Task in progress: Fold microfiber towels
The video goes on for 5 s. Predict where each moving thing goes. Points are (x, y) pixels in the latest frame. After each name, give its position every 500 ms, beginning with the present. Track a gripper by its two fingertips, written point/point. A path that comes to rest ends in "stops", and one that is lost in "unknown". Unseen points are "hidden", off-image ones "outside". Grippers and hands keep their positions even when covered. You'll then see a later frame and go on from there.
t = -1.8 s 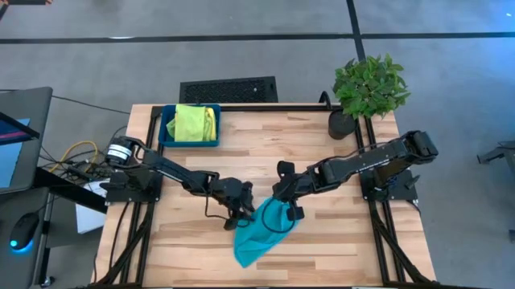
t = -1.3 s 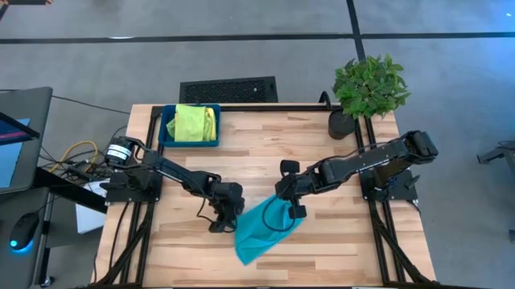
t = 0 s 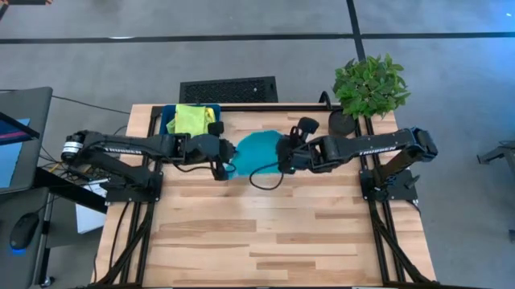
teal microfiber towel: (257, 154) (258, 156) (259, 160) (260, 165) (259, 174) (257, 184) (256, 190) stops
robot's left gripper: (239, 149)/(239, 149) (236, 145)/(236, 145) (233, 110)/(233, 110) (228, 154)/(228, 154) (221, 197)/(221, 197) (221, 208)/(221, 208) (221, 188)/(221, 188) (225, 180)/(225, 181) (224, 176)/(226, 181) (226, 199)/(225, 205) (228, 201)/(227, 207)
robot's right gripper: (285, 136)/(285, 136) (288, 140)/(288, 140) (297, 109)/(297, 109) (290, 147)/(290, 146) (295, 201)/(295, 201) (294, 207)/(294, 207) (289, 181)/(290, 181) (290, 178)/(291, 176) (288, 180)/(291, 172) (288, 185)/(291, 173) (287, 186)/(291, 174)

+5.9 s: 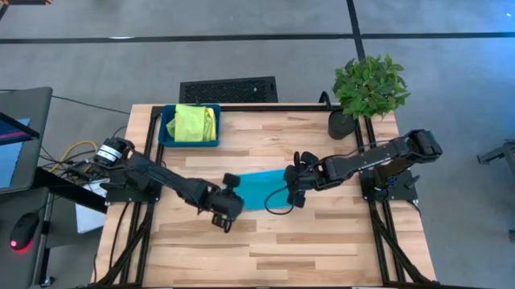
teal microfiber towel: (262, 189) (272, 189) (292, 189) (276, 193) (254, 197) (254, 197) (265, 196) (271, 195) (280, 193) (289, 192) (276, 197)
robot's left gripper: (238, 200)/(238, 200) (258, 194)/(258, 194) (279, 191)/(279, 191) (251, 197)/(251, 197) (224, 211)/(224, 211) (243, 201)/(243, 201) (266, 196)/(266, 196) (269, 196)/(269, 196) (283, 190)/(283, 190) (276, 190)/(276, 190) (237, 208)/(237, 208)
robot's right gripper: (288, 185)/(292, 173) (290, 186)/(294, 174) (298, 185)/(302, 174) (297, 189)/(303, 178) (285, 194)/(289, 183) (281, 196)/(285, 185) (281, 195)/(285, 184) (287, 197)/(291, 185) (295, 207)/(298, 194) (303, 204)/(307, 192) (299, 205)/(303, 193)

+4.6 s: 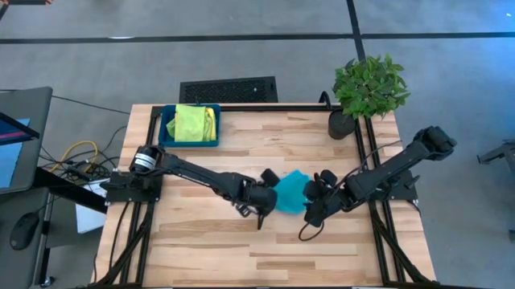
teal microfiber towel: (291, 192) (272, 198) (253, 204) (256, 204) (265, 203) (266, 204) stops
robot's left gripper: (269, 192)/(269, 192) (233, 211)/(233, 211) (226, 215)/(226, 215) (256, 208)/(256, 208) (274, 205)/(274, 205) (273, 204)/(273, 205) (275, 199)/(271, 206) (255, 191)/(253, 200) (254, 187)/(253, 194) (254, 181)/(254, 187) (254, 183)/(254, 188)
robot's right gripper: (302, 203)/(307, 192) (296, 208)/(299, 195) (279, 211)/(281, 198) (277, 209)/(278, 197) (277, 209)/(279, 197) (277, 209)/(279, 197) (278, 211)/(279, 199) (282, 215)/(282, 202) stops

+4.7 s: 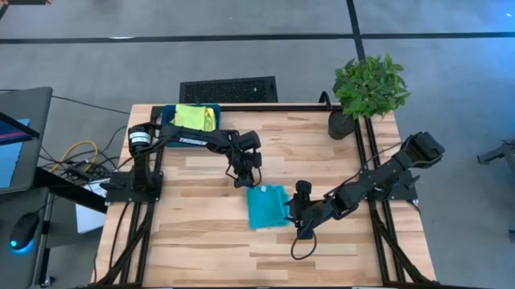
teal microfiber towel: (268, 206) (268, 206) (268, 206) (268, 206) (268, 206) (268, 206) (268, 206) (255, 191) (235, 168) (217, 149) (205, 139)
robot's left gripper: (254, 183)/(254, 188) (253, 184)/(252, 189) (247, 179)/(246, 185) (246, 189)/(248, 193) (247, 190)/(249, 194) (251, 193)/(253, 196) (252, 193)/(253, 193) (242, 177)/(242, 177) (219, 154)/(219, 154) (208, 138)/(208, 138) (190, 118)/(190, 118)
robot's right gripper: (284, 218)/(284, 204) (284, 218)/(284, 204) (285, 217)/(285, 204) (285, 216)/(285, 203) (285, 216)/(285, 202) (285, 216)/(285, 202) (285, 216)/(285, 202) (286, 215)/(286, 202) (286, 215)/(286, 202) (283, 205)/(284, 192) (281, 198)/(284, 185)

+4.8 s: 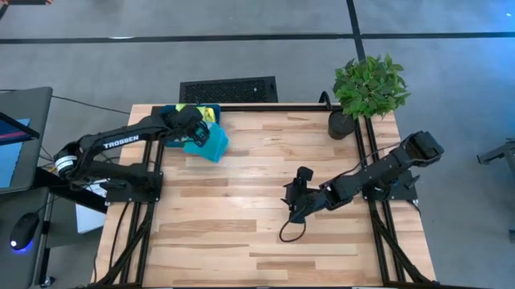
teal microfiber towel: (207, 141) (201, 134) (195, 128) (191, 122) stops
robot's left gripper: (196, 125)/(196, 125) (182, 109)/(182, 109) (184, 103)/(184, 103) (182, 103)/(183, 104) (177, 99)/(183, 103) (188, 113)/(189, 114) (193, 137)/(193, 137) (188, 140)/(188, 140) (195, 146)/(195, 146) (199, 152)/(199, 152) (197, 146)/(197, 146)
robot's right gripper: (281, 199)/(284, 186) (281, 198)/(284, 185) (281, 198)/(284, 185) (281, 198)/(284, 186) (282, 201)/(284, 188) (288, 177)/(289, 174) (299, 171)/(299, 170) (307, 172)/(307, 172) (317, 170)/(317, 170) (323, 170)/(323, 169) (323, 171)/(323, 169)

